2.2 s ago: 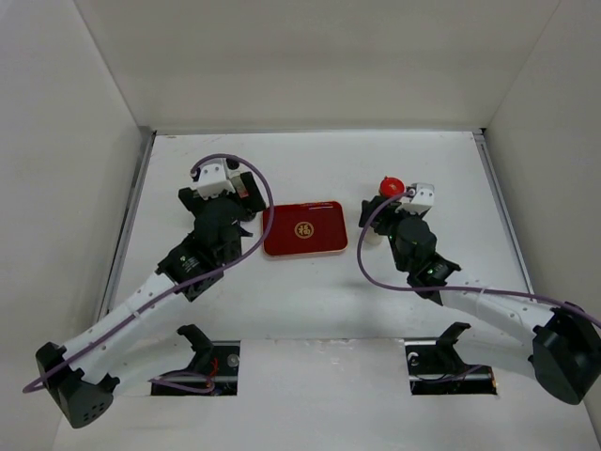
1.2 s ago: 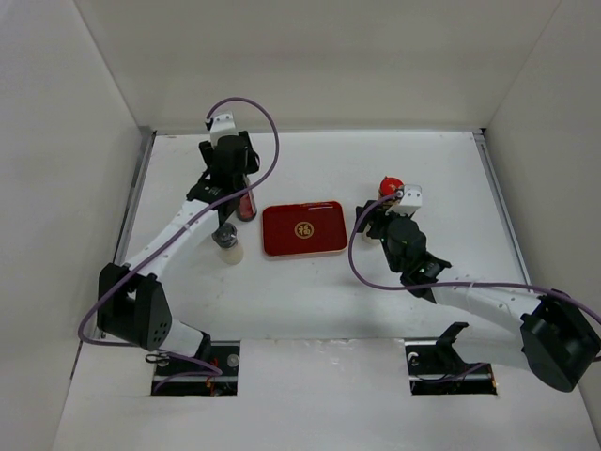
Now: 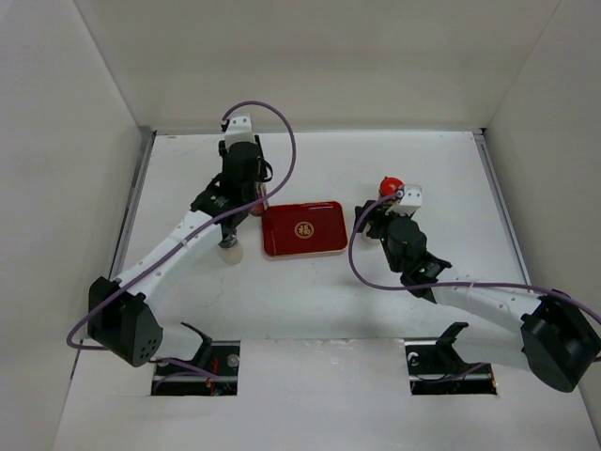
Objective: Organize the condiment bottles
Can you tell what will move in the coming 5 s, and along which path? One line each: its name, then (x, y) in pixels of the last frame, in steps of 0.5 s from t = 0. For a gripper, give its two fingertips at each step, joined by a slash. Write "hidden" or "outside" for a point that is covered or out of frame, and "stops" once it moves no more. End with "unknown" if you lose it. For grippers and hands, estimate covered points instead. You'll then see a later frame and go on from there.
tall clear bottle with red label: (254, 186) (273, 192) stops
white bottle with black cap: (374, 227) (374, 227) (374, 227) (374, 227) (374, 227) (340, 213) (310, 206) stops
robot's left gripper: (243, 157)/(255, 155) (266, 163)/(278, 163) (265, 169)/(282, 168) (254, 165)/(292, 162) (234, 206)/(271, 202) (213, 222)/(249, 212) (203, 229)/(240, 217) (204, 235)/(240, 224) (205, 239)/(241, 229) (209, 232)/(238, 222) (223, 226)/(246, 221)
robot's right gripper: (357, 206)/(383, 207) (357, 206)/(383, 207) (360, 201)/(392, 203) (367, 206)/(400, 210) (369, 213)/(392, 217) (351, 204)/(373, 204) (301, 198)/(322, 195) (292, 196)/(320, 194) (322, 191)/(354, 191) (341, 209)/(373, 208) (352, 203)/(383, 205)

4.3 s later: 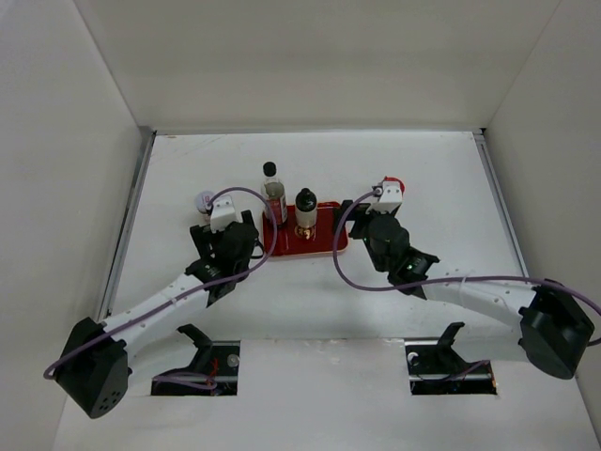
sauce jar with red lid: (389, 198) (389, 198) (389, 198) (389, 198) (389, 198) (389, 198) (389, 198) (389, 198) (389, 198) (389, 198) (374, 205)
robot's left gripper: (208, 236)/(242, 227) (214, 229)/(236, 222) (261, 220)/(285, 220) (319, 197)/(342, 199) (323, 188)/(345, 190) (321, 185)/(346, 187) (326, 177)/(361, 180) (296, 222)/(307, 224) (261, 239)/(290, 239) stops
robot's right gripper: (335, 207)/(366, 206) (346, 205)/(377, 205) (367, 199)/(396, 205) (403, 196)/(411, 199) (402, 197)/(410, 201) (396, 196)/(413, 204) (398, 194)/(420, 205) (386, 195)/(414, 205) (375, 191)/(406, 197) (380, 189)/(408, 195) (382, 194)/(407, 198)

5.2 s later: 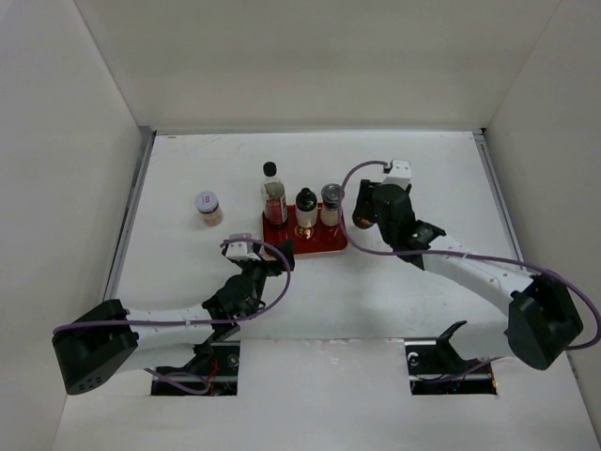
sauce jar with red lid: (367, 208) (333, 225) stops
robot's left gripper: (260, 239)/(290, 238) (259, 239)/(289, 237) (252, 236)/(281, 232) (228, 221)/(257, 209) (197, 214)/(225, 198) (200, 213)/(224, 199) (198, 208)/(215, 198) (205, 221)/(225, 211) (250, 225)/(273, 221) (279, 223)/(300, 222) (274, 225)/(308, 222)
robot's right gripper: (359, 198)/(384, 199) (323, 219)/(347, 217) (315, 211)/(346, 207) (375, 199)/(383, 200) (364, 208)/(391, 211) (361, 209)/(389, 212) stops

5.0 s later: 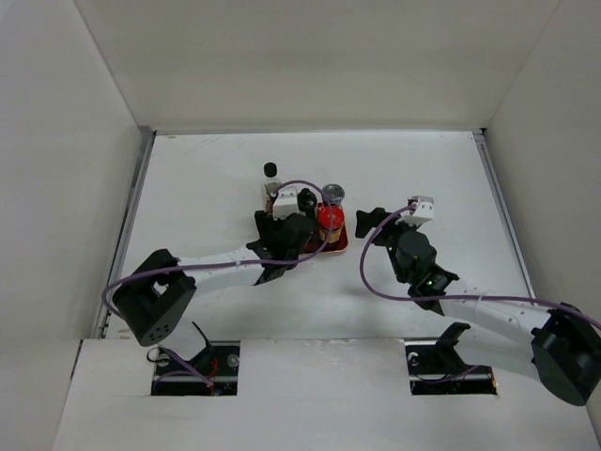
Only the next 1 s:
robot's left gripper: (274, 225)/(308, 222) (249, 213)/(284, 205) (219, 225)/(254, 213)

